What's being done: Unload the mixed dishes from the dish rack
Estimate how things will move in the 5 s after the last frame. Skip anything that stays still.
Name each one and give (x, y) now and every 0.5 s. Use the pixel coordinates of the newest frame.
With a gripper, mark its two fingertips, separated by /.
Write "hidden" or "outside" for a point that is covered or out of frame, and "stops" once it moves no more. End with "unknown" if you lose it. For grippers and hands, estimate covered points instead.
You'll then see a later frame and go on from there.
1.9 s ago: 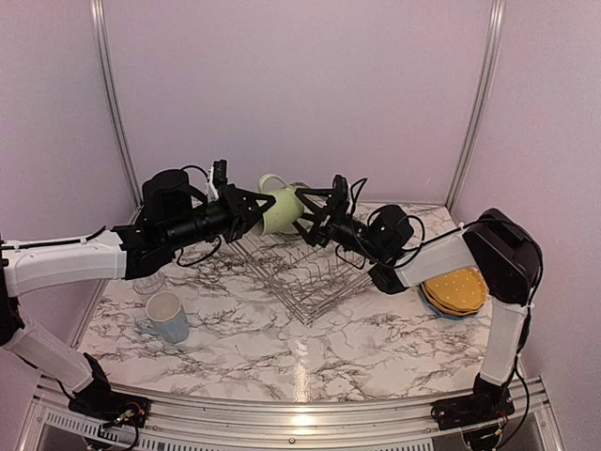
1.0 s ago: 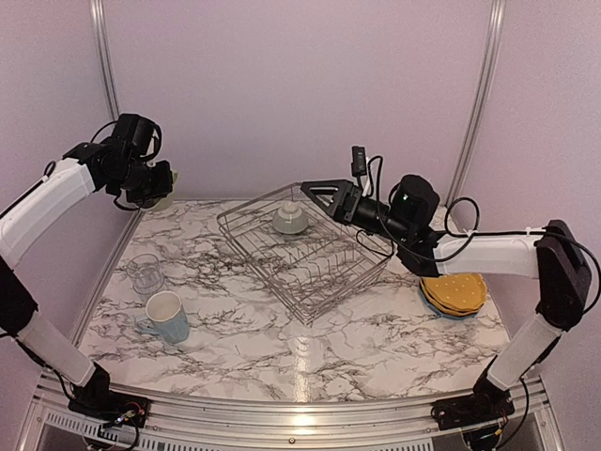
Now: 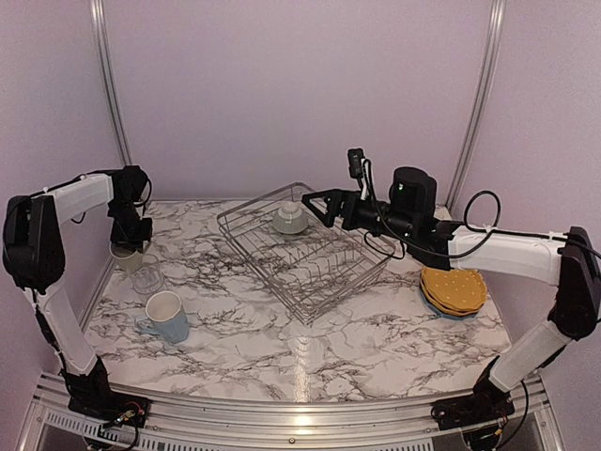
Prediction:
robot's left gripper: (138, 251)/(140, 251) (139, 259)/(142, 259) (128, 254)/(144, 254) (115, 211)/(141, 209) (146, 161)/(181, 154) (193, 193)/(222, 183) (226, 229)/(255, 220) (222, 236)/(252, 227) stops
robot's right gripper: (303, 199)/(324, 199) (303, 199)/(325, 198) (303, 200)/(325, 199) (298, 206)/(323, 204) (292, 201)/(322, 197) (282, 206)/(313, 201) (283, 211)/(312, 205) (280, 210)/(305, 203) (282, 211)/(300, 205) stops

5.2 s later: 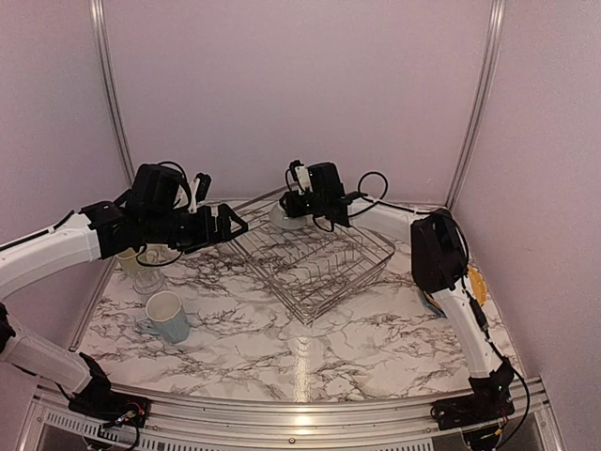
small grey-green bowl: (288, 214) (290, 216) (296, 215) (294, 214) (287, 223) (284, 224) (272, 228) (251, 253) (234, 300) (226, 327) (217, 341)
robot's left gripper: (217, 237)/(247, 228) (218, 237)/(247, 225) (244, 229)/(266, 208) (286, 228)/(292, 200) (284, 223)/(285, 205) (279, 209)/(279, 207) (273, 213)/(273, 211) (263, 241)/(266, 240) (253, 312)/(256, 313) (243, 339)/(245, 341) (231, 354)/(233, 356)
robot's right gripper: (282, 203)/(294, 201) (286, 206)/(297, 209) (302, 199)/(307, 206) (297, 194)/(300, 202) (288, 203)/(291, 210) (285, 205)/(288, 212) (288, 187)/(296, 198) (318, 187)/(335, 196) (338, 175)/(359, 182) (343, 181)/(365, 188) (345, 187)/(368, 193)

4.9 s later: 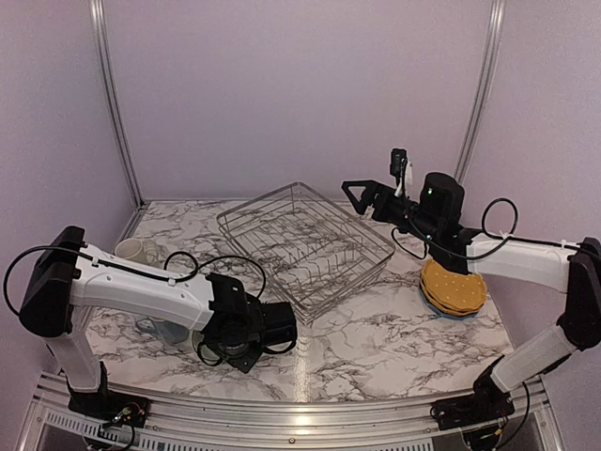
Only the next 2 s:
robot's left gripper: (234, 352)/(237, 354) (221, 356)/(229, 363) (220, 329)/(250, 351) (203, 210)/(252, 226) (94, 123)/(132, 108)
robot's right gripper: (343, 185)/(366, 191) (347, 188)/(370, 193) (368, 181)/(396, 183) (433, 161)/(468, 162) (489, 142)/(520, 146)

